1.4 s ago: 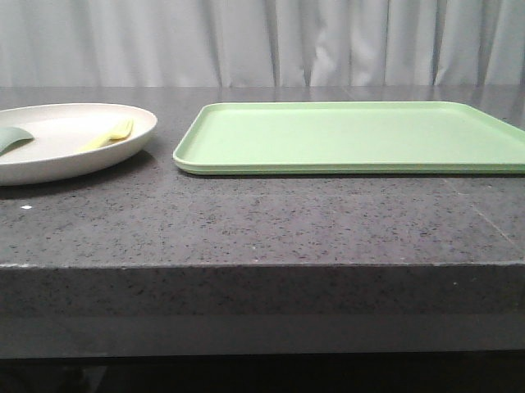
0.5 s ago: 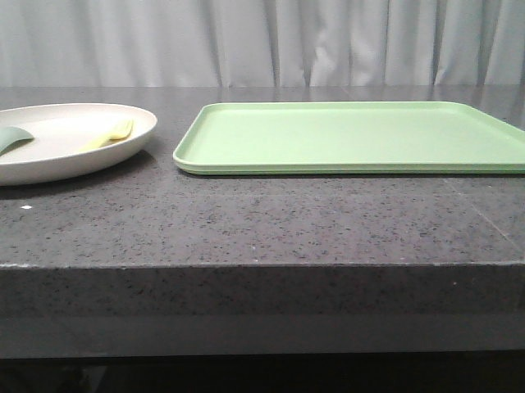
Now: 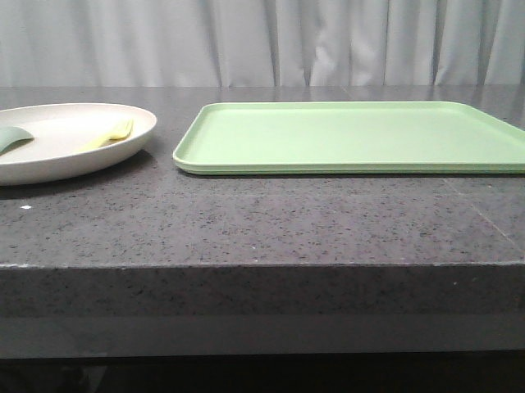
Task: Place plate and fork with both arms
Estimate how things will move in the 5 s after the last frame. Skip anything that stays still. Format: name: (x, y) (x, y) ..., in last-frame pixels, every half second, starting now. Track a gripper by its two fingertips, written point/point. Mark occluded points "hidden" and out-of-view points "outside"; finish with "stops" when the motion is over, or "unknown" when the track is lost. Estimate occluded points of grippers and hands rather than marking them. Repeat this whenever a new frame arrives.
cream round plate: (62, 143) (62, 143) (62, 143) (62, 143) (62, 143) (62, 143) (62, 143) (62, 143) (58, 143) (62, 142) (70, 117)
yellow plastic fork: (106, 138) (106, 138) (106, 138) (106, 138) (106, 138) (106, 138) (106, 138) (106, 138) (101, 137) (105, 137) (118, 116)
grey-green spoon: (8, 141) (8, 141) (8, 141) (8, 141) (8, 141) (8, 141) (8, 141) (8, 141) (6, 140) (9, 138) (17, 115)

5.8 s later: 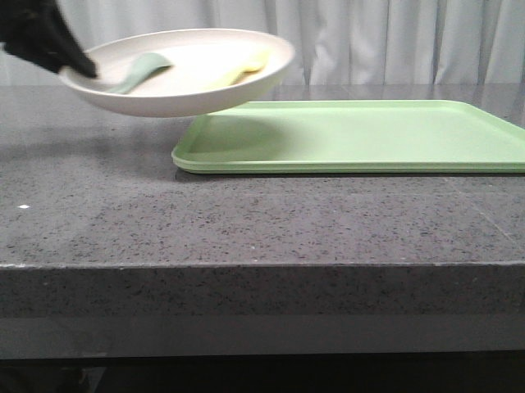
cream round plate: (178, 73) (315, 79) (349, 107) (360, 115) (359, 124) stops
yellow plastic fork: (237, 73) (360, 80) (389, 108) (401, 117) (401, 126) stops
grey-green spoon: (139, 74) (267, 84) (301, 111) (310, 118) stops
robot's left gripper: (83, 94)/(85, 93) (230, 103)/(232, 101) (265, 131)/(267, 130) (276, 134)/(278, 133) (269, 133)/(290, 121) (246, 71)/(256, 67) (209, 44)/(209, 44) (9, 35)/(9, 35) outside outside outside
robot's right gripper: outside outside outside outside outside outside outside outside outside outside (443, 73)/(503, 88)

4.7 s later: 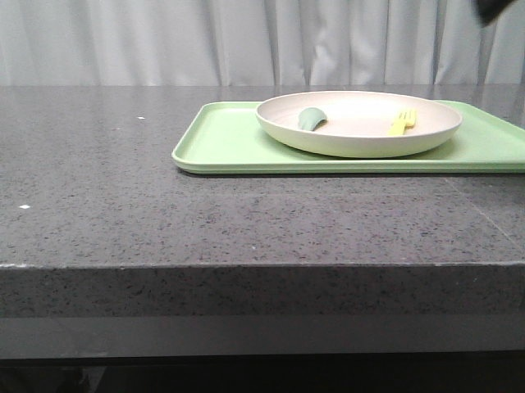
yellow plastic fork: (400, 125) (400, 125) (400, 125) (390, 124) (399, 104) (470, 53) (486, 115) (490, 130) (487, 136) stops
robot's right gripper: outside (405, 110)/(461, 124) (386, 142)/(438, 154) (402, 149)/(427, 155) (410, 147)/(419, 149) (515, 69)/(523, 70) (514, 145)/(523, 146) (516, 153)/outside (518, 110)/outside outside outside

